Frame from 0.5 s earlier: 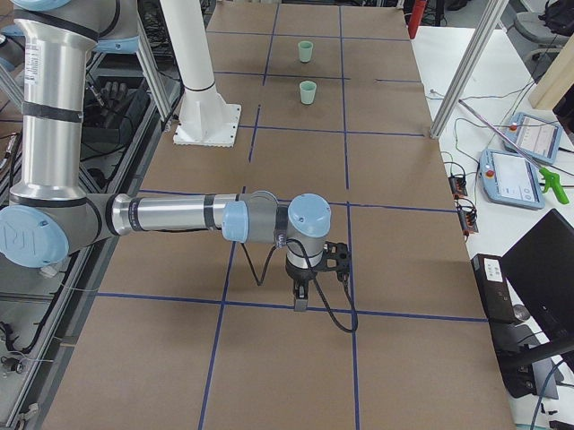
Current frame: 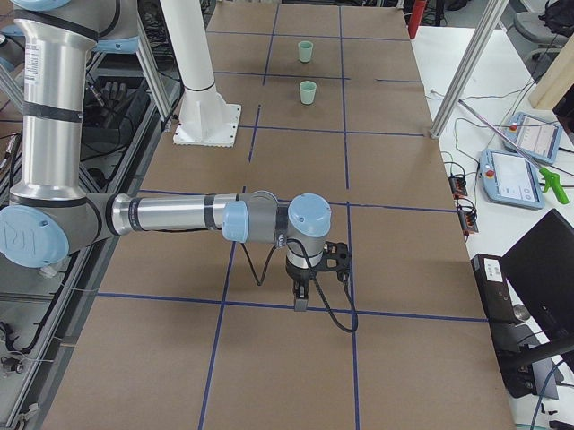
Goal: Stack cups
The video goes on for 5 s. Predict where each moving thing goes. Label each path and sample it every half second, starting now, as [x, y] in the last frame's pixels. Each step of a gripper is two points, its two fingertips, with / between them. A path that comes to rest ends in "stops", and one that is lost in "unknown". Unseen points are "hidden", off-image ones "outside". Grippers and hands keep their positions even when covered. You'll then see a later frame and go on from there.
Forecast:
pale green cup: [305, 52] [305, 52] [305, 52] [305, 52] [305, 52] [305, 52] [305, 52] [307, 49] [310, 47] [311, 66] [310, 73]
right gripper: outside outside outside [318, 37]/[318, 33] [311, 46]/[311, 41] [308, 47]/[308, 43] [305, 47]/[305, 44] [307, 43]/[307, 41] [309, 40]/[309, 39] [309, 58]/[309, 57] [308, 65]/[308, 64]

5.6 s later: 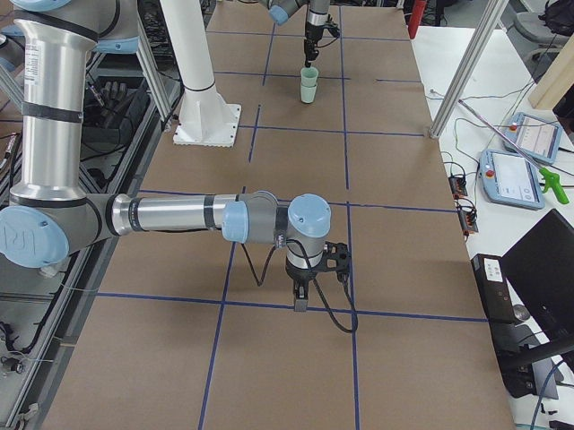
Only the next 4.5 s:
right gripper: [308, 68]/[308, 64] [310, 61]/[311, 57] [313, 52]/[314, 48] [317, 17]/[317, 13] outside outside outside outside outside outside

